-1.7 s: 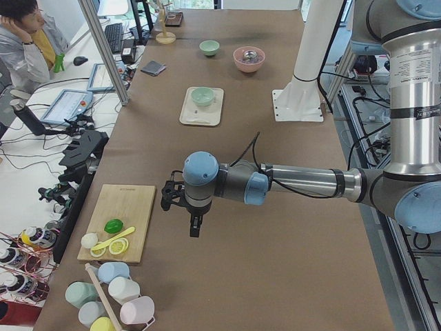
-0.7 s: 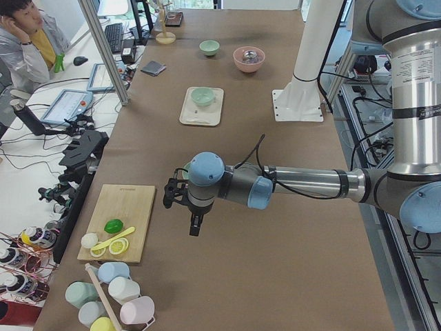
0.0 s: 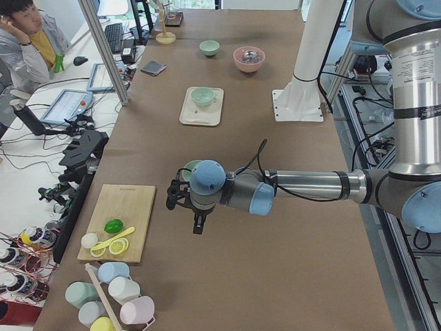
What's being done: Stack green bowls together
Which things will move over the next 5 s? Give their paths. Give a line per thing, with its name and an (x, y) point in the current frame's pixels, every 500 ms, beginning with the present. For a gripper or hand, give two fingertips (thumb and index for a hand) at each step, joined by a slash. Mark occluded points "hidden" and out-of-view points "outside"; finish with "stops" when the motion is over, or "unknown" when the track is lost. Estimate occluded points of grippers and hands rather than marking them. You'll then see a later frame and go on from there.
green bowl: (209, 48) (209, 48) (209, 48) (209, 48) (209, 48) (209, 48) (209, 48) (209, 48) (204, 49) (197, 51) (196, 64)
person's hand: (13, 22)/(3, 17) (14, 21)/(4, 16) (15, 21)/(4, 16) (16, 21)/(5, 16) (17, 21)/(6, 17) (17, 21)/(7, 16) (18, 21)/(9, 15) (19, 21)/(10, 14) (25, 22)/(16, 18) (32, 25)/(24, 22) (31, 25)/(24, 22)
robot's left gripper: (197, 228)/(202, 203) (200, 222)/(205, 198) (199, 220)/(205, 195) (199, 219)/(205, 195) (199, 219)/(205, 194) (200, 218)/(204, 193) (200, 215)/(202, 191) (199, 214)/(201, 190) (199, 211)/(201, 188) (200, 205)/(201, 183) (198, 201)/(200, 181)
robot's right gripper: (215, 9)/(215, 4) (213, 10)/(213, 5) (212, 10)/(212, 5) (214, 11)/(212, 6) (214, 12)/(212, 7) (210, 19)/(209, 14) (208, 37)/(207, 32) (208, 46)/(208, 40) (208, 46)/(208, 44) (199, 46)/(199, 46) (194, 57)/(194, 57)

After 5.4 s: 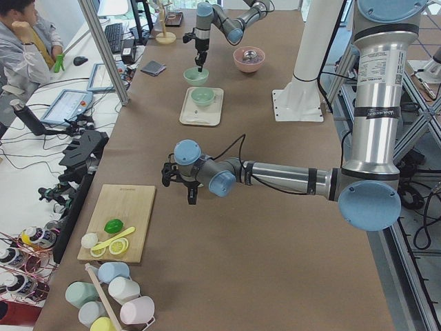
green bowl: (196, 77) (198, 83) (200, 89) (202, 94) stops
green bowl: (197, 173) (197, 173) (197, 173) (197, 173) (197, 173) hidden hidden (198, 96) (199, 95) (200, 92) (201, 90)
person's hand: (30, 25)/(23, 22) (35, 24)/(27, 20) (40, 23)/(31, 19) stops
robot's left gripper: (194, 201)/(195, 181) (193, 199)/(194, 179) (193, 199)/(194, 179) (193, 197)/(193, 178) (193, 199)/(193, 181) (195, 195)/(196, 181) (197, 173)/(197, 172) (192, 140)/(192, 139) (194, 107)/(194, 106) (201, 98)/(201, 98) (204, 96)/(204, 95)
robot's right gripper: (199, 71)/(199, 71) (203, 79)/(204, 78) (202, 83)/(203, 82) (201, 83)/(204, 81) (195, 67)/(202, 63) (194, 60)/(201, 56) (195, 59)/(201, 55) (193, 51)/(199, 47) (199, 37)/(203, 32) (205, 29)/(206, 24) (205, 28)/(207, 23)

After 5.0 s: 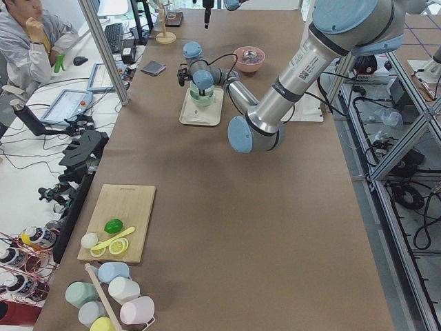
person's hand: (41, 22)/(32, 19) (41, 22)/(32, 19) (41, 22)/(34, 17) (42, 21)/(35, 15) (43, 21)/(37, 14) (44, 22)/(37, 15) (45, 22)/(38, 15) (44, 21)/(36, 14) stops
robot's left gripper: (204, 96)/(204, 95) (202, 96)/(202, 95) (197, 103)/(197, 91) (192, 133)/(196, 118) (187, 178)/(196, 161) (183, 227)/(193, 205) (186, 246)/(196, 223) stops
robot's right gripper: (205, 28)/(207, 23) (205, 27)/(207, 23) (205, 26)/(206, 21) (204, 23)/(205, 18) (204, 19)/(205, 14) (205, 16)/(205, 12) (204, 15)/(204, 11) (204, 14)/(203, 9) (206, 11)/(204, 6) (204, 8)/(202, 2) (204, 8)/(202, 1)

